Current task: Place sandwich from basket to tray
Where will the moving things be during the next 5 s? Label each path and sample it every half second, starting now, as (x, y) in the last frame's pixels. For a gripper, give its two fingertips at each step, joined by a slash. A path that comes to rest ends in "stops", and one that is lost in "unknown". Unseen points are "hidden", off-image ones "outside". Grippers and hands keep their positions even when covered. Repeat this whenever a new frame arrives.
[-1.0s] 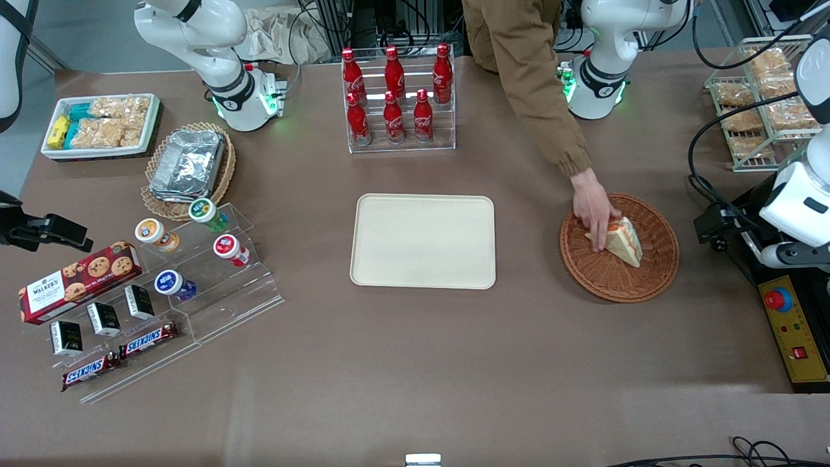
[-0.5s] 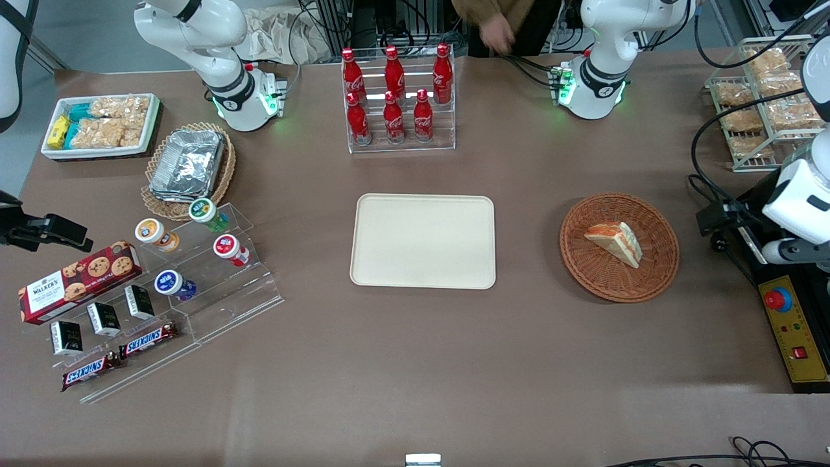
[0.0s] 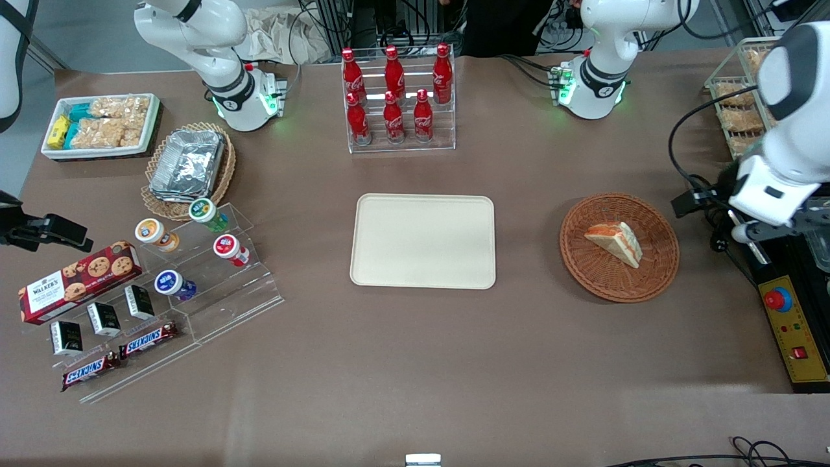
wrapped triangular sandwich: (619, 241) (619, 241) (619, 241) (619, 241) (619, 241) (617, 237) (644, 225) (654, 217) (599, 222) (522, 232) (482, 239)
gripper: (677, 215)/(723, 204) (649, 228)/(675, 201) (629, 242)/(646, 212) (622, 252)/(635, 222) (616, 252)/(629, 223) (612, 242)/(618, 231) (643, 226)/(650, 215) (665, 212)/(672, 206) (587, 209)/(595, 205) (512, 213)/(520, 211) (481, 225)/(488, 225)

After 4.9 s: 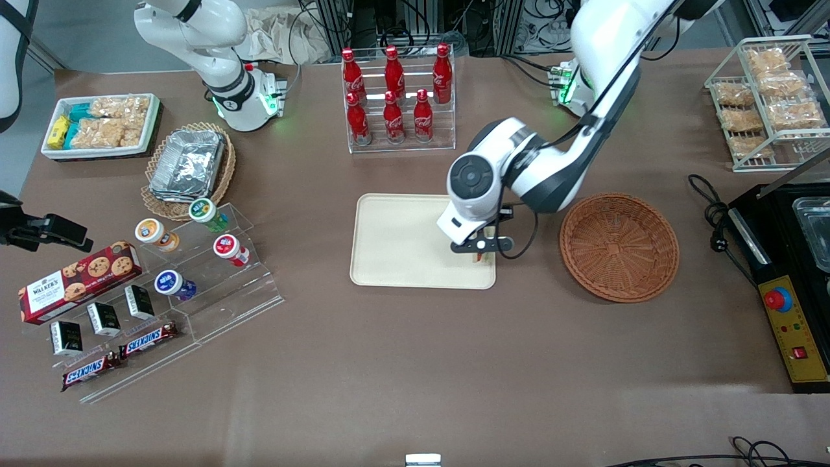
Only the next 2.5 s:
gripper: (483, 223)/(491, 222) (474, 233)/(480, 233) (468, 238)/(490, 237) (495, 252)/(534, 247) (586, 263)/(631, 255) (679, 245)/(732, 241)

